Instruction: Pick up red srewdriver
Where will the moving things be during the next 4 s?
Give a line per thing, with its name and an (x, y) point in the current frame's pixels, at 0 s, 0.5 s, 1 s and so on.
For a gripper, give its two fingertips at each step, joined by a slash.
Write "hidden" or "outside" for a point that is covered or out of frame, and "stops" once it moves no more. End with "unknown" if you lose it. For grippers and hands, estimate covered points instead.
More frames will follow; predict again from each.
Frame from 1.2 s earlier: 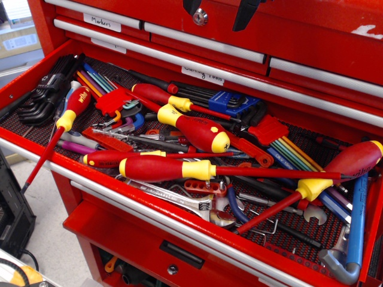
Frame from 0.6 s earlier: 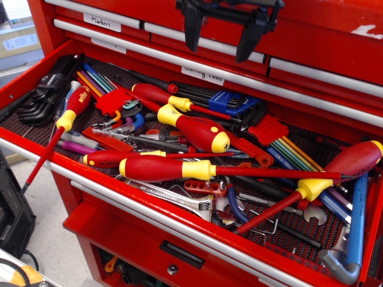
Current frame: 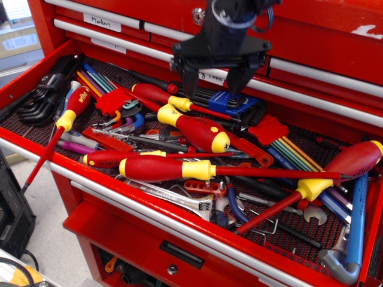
large red and yellow Phillips screwdriver: (186, 124) (186, 124) (186, 124) (186, 124) (183, 126) (180, 127) (172, 113) (163, 93) (158, 74)
black robot gripper: (189, 97)/(233, 96) (185, 112)/(227, 105) (178, 127)/(216, 116) (167, 138)/(204, 120) (165, 141)/(196, 121) (166, 142)/(190, 124) (156, 127)/(180, 109) (144, 106)/(169, 88) (139, 88)/(164, 69)

